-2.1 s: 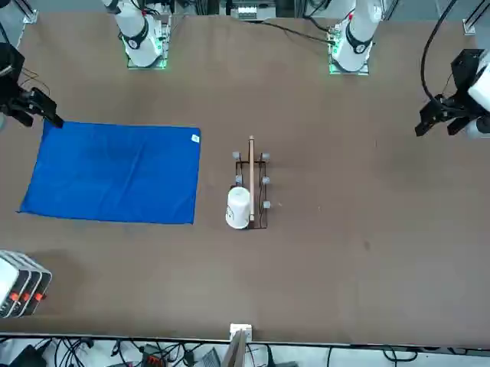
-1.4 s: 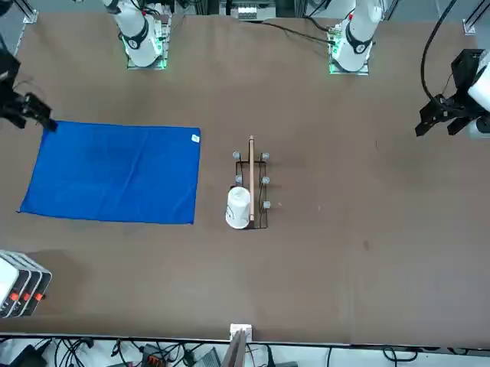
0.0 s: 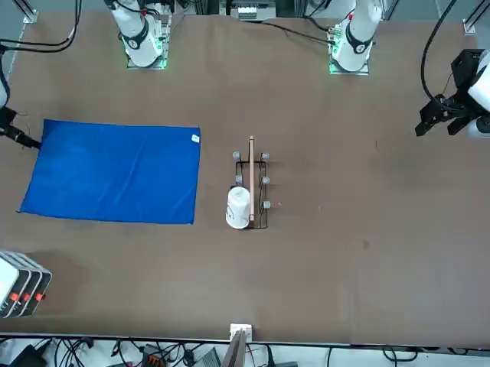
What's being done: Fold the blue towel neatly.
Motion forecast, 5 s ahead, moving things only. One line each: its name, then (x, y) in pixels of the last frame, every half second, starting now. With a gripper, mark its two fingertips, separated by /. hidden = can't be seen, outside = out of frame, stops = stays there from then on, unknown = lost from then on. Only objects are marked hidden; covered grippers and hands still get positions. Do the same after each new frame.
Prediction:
blue towel: (114, 172) (114, 172) (114, 172) (114, 172) (114, 172) (113, 172) (113, 172) (120, 175) (128, 177) (136, 179) (145, 180)
left gripper: (42, 144)/(40, 149) (47, 133)/(44, 138) (52, 132)/(49, 136) (57, 130)/(54, 134) (55, 128)/(54, 131) (49, 125)/(47, 128) (44, 129)/(43, 132) (67, 138)/(65, 141) (90, 148)/(88, 151) (114, 153)/(113, 156) (145, 146)/(143, 149)

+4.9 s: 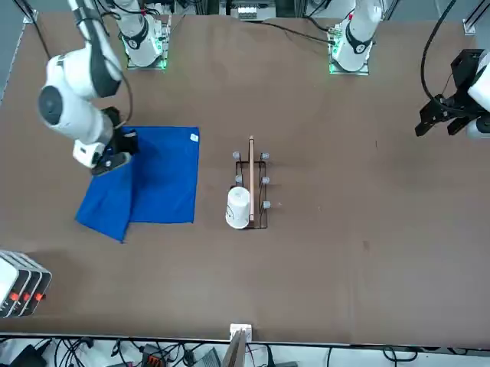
blue towel: (144, 180) (149, 180) (154, 177) (155, 176) stops
left gripper: (138, 148)/(136, 151) (165, 139)/(164, 142) (185, 131)/(183, 134) (191, 126)/(190, 130) (196, 124)/(194, 127) (199, 122)/(198, 125) (202, 122)/(199, 125) (207, 119)/(201, 125) (206, 130)/(197, 136) (193, 156)/(190, 162) (184, 197)/(180, 202)

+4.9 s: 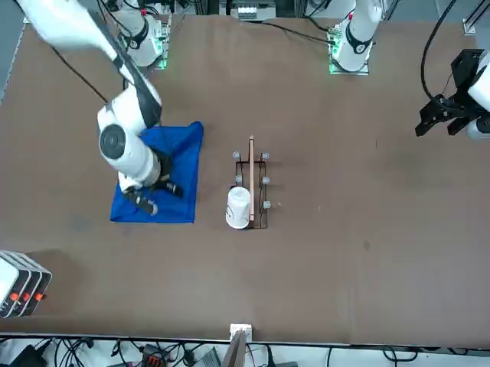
left gripper: (182, 191)/(179, 196) (188, 214)/(185, 219) (187, 214)/(184, 219) (186, 215)/(183, 219) (186, 215)/(183, 219) (187, 215)/(184, 219) (187, 216)/(185, 219) (190, 219)/(187, 222) (192, 221)/(190, 224) (194, 223)/(192, 226) (197, 223)/(194, 226)

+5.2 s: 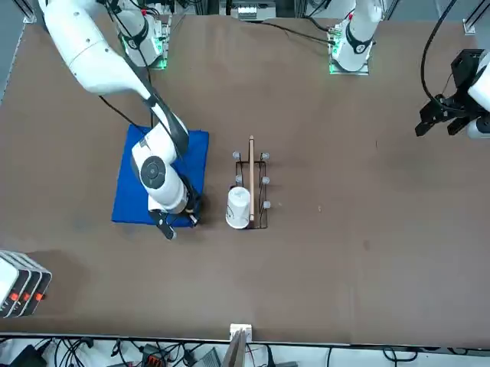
left gripper: (198, 222)/(195, 226) (199, 227)/(196, 230) (198, 231)/(195, 236) (198, 236)/(194, 242) (174, 233)/(171, 240) (136, 224)/(133, 231) (113, 219)/(110, 228) (101, 215)/(98, 224) (81, 203)/(80, 211) (72, 178)/(70, 185) (65, 159)/(63, 166)

